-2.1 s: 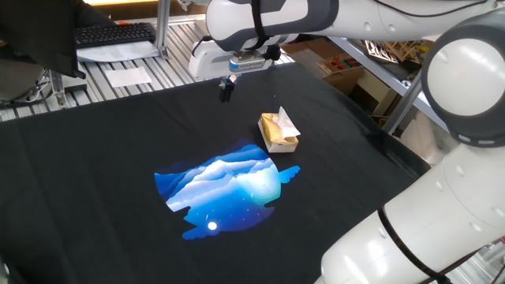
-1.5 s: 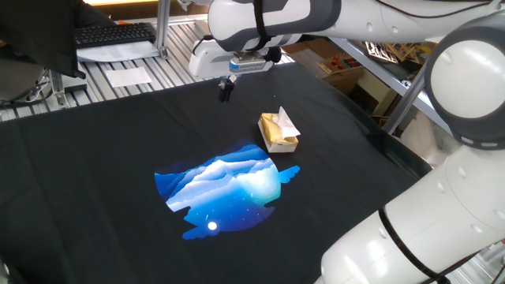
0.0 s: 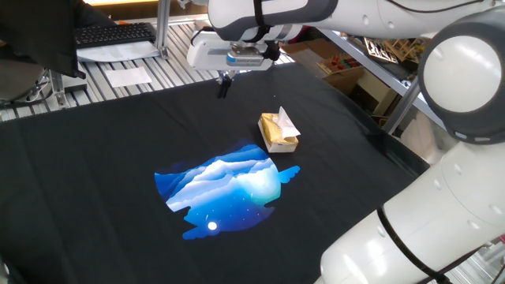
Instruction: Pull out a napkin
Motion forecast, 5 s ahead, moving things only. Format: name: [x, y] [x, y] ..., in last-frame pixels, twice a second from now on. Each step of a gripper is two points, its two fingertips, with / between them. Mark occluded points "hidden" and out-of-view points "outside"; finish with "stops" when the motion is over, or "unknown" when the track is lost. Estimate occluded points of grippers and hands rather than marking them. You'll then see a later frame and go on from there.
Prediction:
robot gripper: [219, 97]/[223, 97] [219, 92]/[223, 93] [220, 92]/[225, 93] [222, 84]/[226, 85] [232, 84]/[237, 84] [244, 83]/[249, 83] [257, 81]/[262, 82] stops

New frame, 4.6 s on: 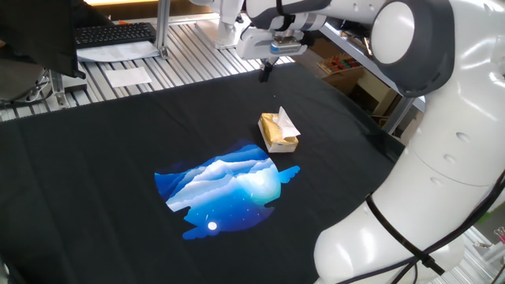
robot gripper: [260, 81]/[265, 81] [260, 81]/[264, 81] [258, 80]/[263, 80] [257, 81]/[262, 81] [258, 82]/[263, 81] [258, 82]/[262, 82] [257, 81]/[261, 81] [261, 79]/[265, 79] [271, 77]/[275, 77] [280, 76]/[284, 76] [285, 76]/[289, 76]

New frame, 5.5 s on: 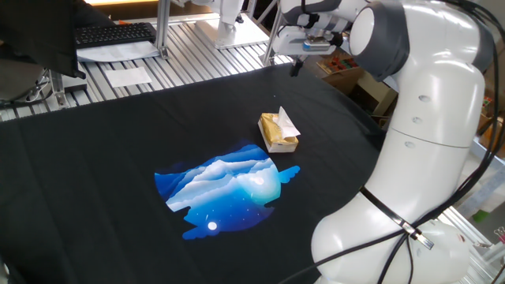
robot gripper: [291, 76]/[295, 76] [294, 84]/[298, 84] [300, 92]/[304, 93] [302, 96]/[305, 96] [302, 96]/[306, 97] [303, 102]/[307, 103] [304, 106]/[308, 106] [305, 108]/[309, 108] [305, 109]/[309, 109] [302, 110]/[306, 110] [299, 110]/[303, 111]

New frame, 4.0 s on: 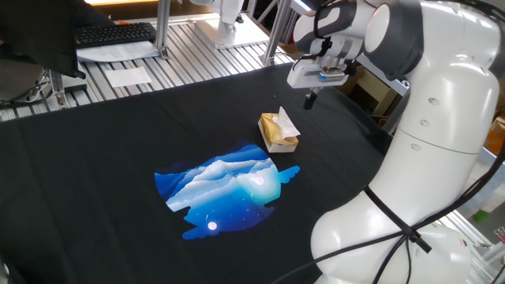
robot gripper: [305, 109]/[309, 109] [302, 110]/[306, 110] [299, 110]/[303, 111] [295, 111]/[299, 112] [292, 112]/[296, 113] [288, 112]/[299, 113] [283, 112]/[303, 112] [280, 112]/[304, 112] [280, 113]/[303, 114] stops

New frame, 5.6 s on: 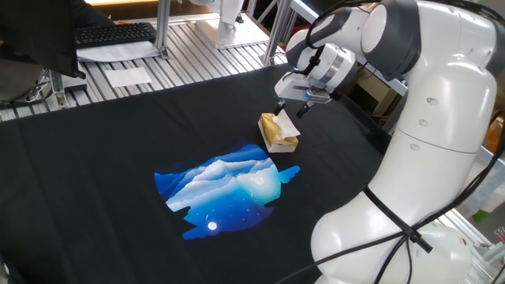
robot gripper: [275, 114]/[298, 117] [274, 115]/[296, 117] [272, 115]/[295, 117] [270, 116]/[293, 118] [269, 116]/[292, 118] [269, 115]/[292, 117] [268, 116]/[291, 117] [269, 116]/[292, 116] [273, 115]/[289, 115] [278, 116]/[284, 115] [279, 115]/[283, 115]

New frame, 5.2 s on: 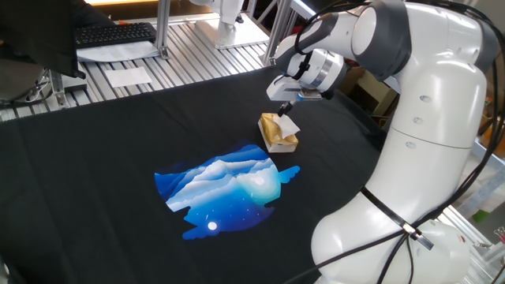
white napkin: [286, 125] [286, 124] [287, 123] [290, 121] [291, 120] [291, 119] [292, 115] [293, 114] [295, 113] [296, 112] [298, 110]
yellow tissue pack: [278, 133] [278, 133] [278, 133] [279, 133] [280, 132] [281, 131] [284, 126] [286, 124] stops
robot gripper: [279, 115]/[283, 114] [281, 114]/[285, 113] [282, 110]/[286, 110] [285, 108]/[289, 107] [287, 106]/[291, 105] [289, 104]/[293, 103] [293, 100]/[297, 99] [294, 98]/[298, 97] [295, 97]/[299, 96] [296, 95]/[300, 95] [297, 93]/[301, 93]

